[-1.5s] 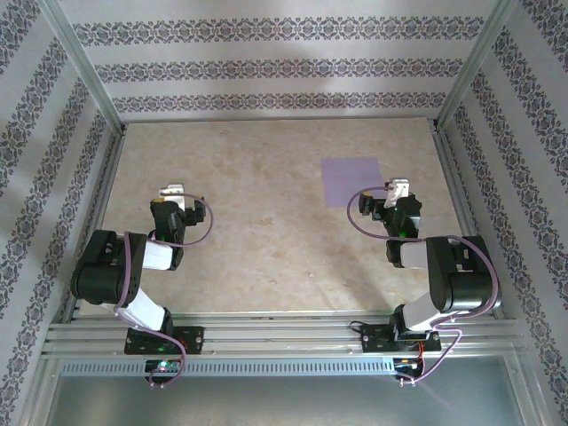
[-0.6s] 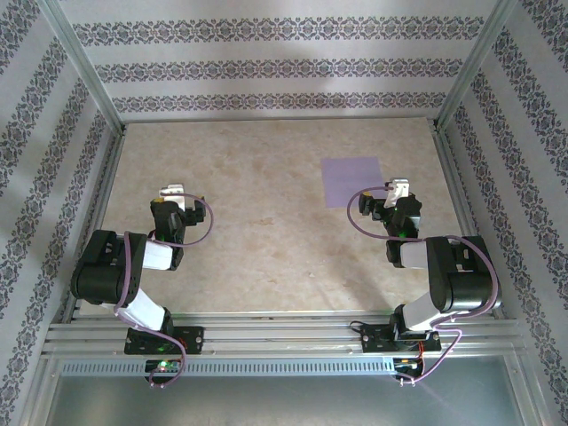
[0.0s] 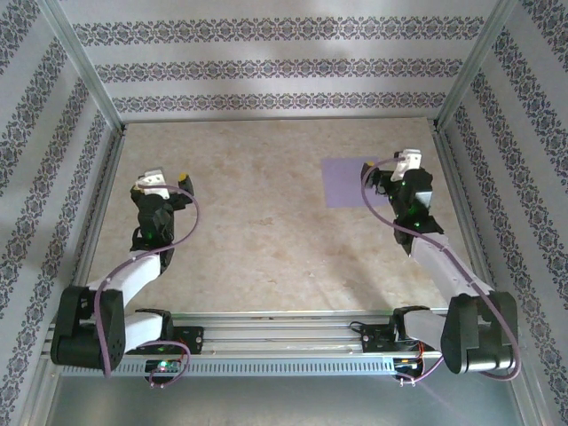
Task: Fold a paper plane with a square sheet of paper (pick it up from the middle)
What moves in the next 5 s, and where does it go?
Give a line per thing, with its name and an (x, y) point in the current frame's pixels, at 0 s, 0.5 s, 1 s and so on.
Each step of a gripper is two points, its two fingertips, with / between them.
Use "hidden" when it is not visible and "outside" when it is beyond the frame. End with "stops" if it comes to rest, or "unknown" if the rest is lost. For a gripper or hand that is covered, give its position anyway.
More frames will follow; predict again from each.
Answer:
purple square paper sheet: (352, 182) (351, 183) (351, 184) (350, 185) (328, 207) (306, 228) (296, 239) (289, 239) (279, 240) stops
robot's left gripper: (147, 182)/(180, 176) (172, 186)/(198, 176) (191, 200)/(213, 187) (194, 202)/(216, 189) (197, 202)/(219, 189) (201, 206)/(221, 191) (227, 215)/(251, 203) (243, 227)/(268, 216) (247, 230)/(275, 222) (266, 234)/(295, 239) (267, 237)/(290, 241)
robot's right gripper: (370, 164)/(403, 166) (346, 176)/(367, 189) (332, 171)/(352, 185) (325, 177)/(344, 190) (298, 211)/(319, 223) (269, 220)/(289, 235) (300, 223)/(319, 233) (300, 238)/(318, 251) (302, 221)/(318, 238) (333, 212)/(357, 229) (332, 218)/(356, 234)

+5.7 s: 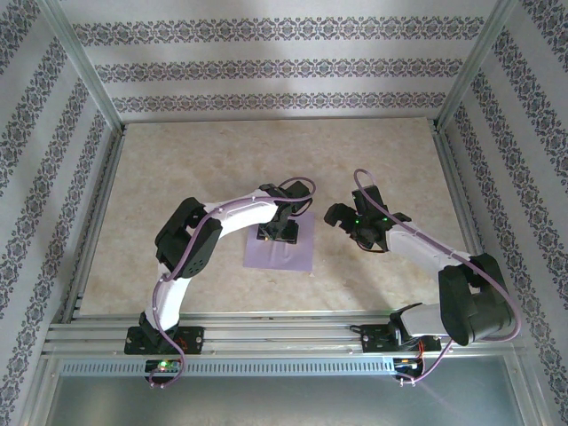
purple square paper sheet: (280, 240) (280, 237) (284, 226) (284, 223) (281, 227) (278, 228) (277, 229) (275, 230) (273, 231) stops
robot's left gripper: (268, 238)/(287, 241) (271, 238)/(284, 240) (278, 218)/(284, 216) (274, 226)/(278, 224) (269, 230)/(274, 229) (264, 230)/(272, 228) (252, 229)/(272, 224) (256, 233)/(271, 230) (255, 234)/(265, 232) (254, 233)/(262, 233) (254, 234)/(260, 233)
robot's right gripper: (331, 218)/(355, 234) (331, 218)/(355, 233) (327, 211)/(349, 227) (302, 214)/(315, 222) (288, 227)/(291, 229) (289, 234)/(291, 236) (286, 235)/(290, 237) (285, 231)/(291, 236) (299, 222)/(307, 228) stops

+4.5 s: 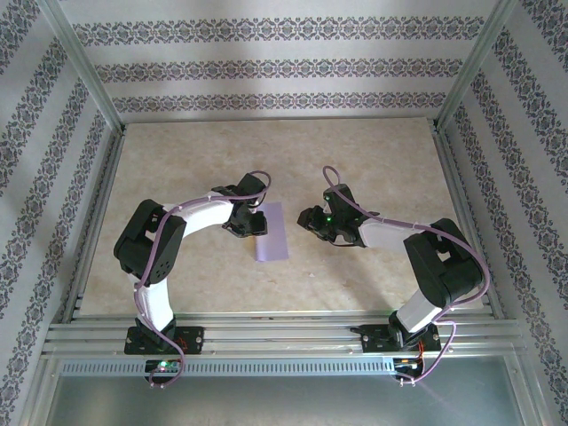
robot's right gripper: (299, 222)/(307, 228) (299, 224)/(307, 229) (298, 225)/(306, 231) (298, 226)/(306, 231) (298, 226)/(306, 232) (295, 227)/(302, 232) (277, 229)/(282, 232) (275, 228)/(279, 231) (276, 234)/(280, 236) stops

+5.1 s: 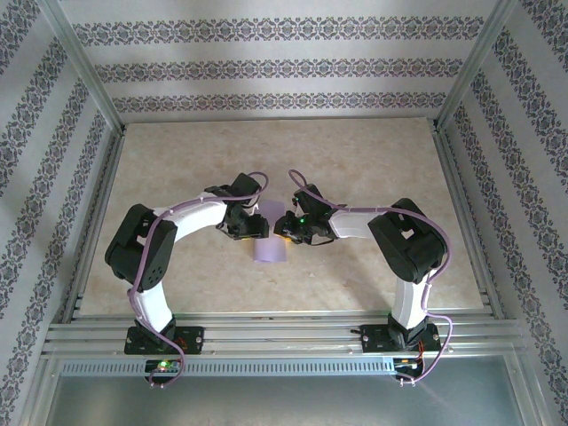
robot's left gripper: (251, 237)/(264, 236) (252, 240)/(263, 239) (252, 239)/(262, 238) (252, 239)/(262, 239) (252, 240)/(262, 239) (252, 239)/(262, 239) (259, 216)/(266, 214) (263, 232)/(265, 231) (250, 235)/(252, 235) (263, 233)/(265, 232) (246, 251)/(248, 250)

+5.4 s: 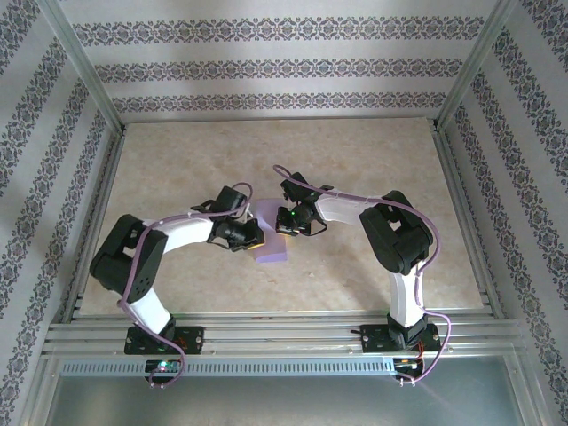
purple square paper sheet: (270, 231) (270, 231) (269, 231) (269, 231) (269, 231) (269, 231) (269, 231) (269, 233) (271, 232) (276, 232) (281, 231)
robot's left gripper: (262, 243)/(264, 243) (257, 256)/(258, 256) (248, 252)/(250, 251) (263, 227)/(265, 227) (255, 228)/(257, 227) (249, 214)/(252, 214) (261, 220)/(262, 219) (259, 217)/(260, 216) (250, 212)/(251, 211) (243, 198)/(245, 197) (256, 208)/(259, 207)
robot's right gripper: (282, 234)/(283, 234) (282, 234)/(283, 234) (282, 235)/(282, 235) (282, 234)/(282, 235) (282, 235)/(283, 235) (282, 235)/(283, 235) (282, 235)/(283, 235) (283, 235)/(283, 235) (283, 235)/(283, 235) (283, 235)/(283, 235) (292, 227)/(292, 227)

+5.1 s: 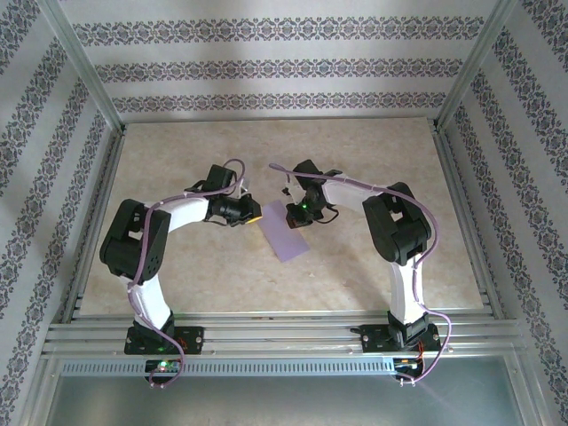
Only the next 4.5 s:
robot's left gripper: (260, 216)/(262, 215) (262, 220)/(263, 219) (260, 219)/(261, 218) (260, 219)/(261, 218) (260, 219)/(261, 218) (260, 219)/(260, 218) (260, 219)/(261, 218) (263, 219)/(265, 219) (259, 215)/(261, 214) (250, 207)/(253, 207)
robot's right gripper: (292, 227)/(293, 227) (292, 227)/(293, 227) (283, 229)/(285, 229) (267, 242)/(267, 242) (269, 243)/(269, 243) (274, 252)/(274, 252) (285, 271)/(285, 271) (274, 246)/(274, 246) stops

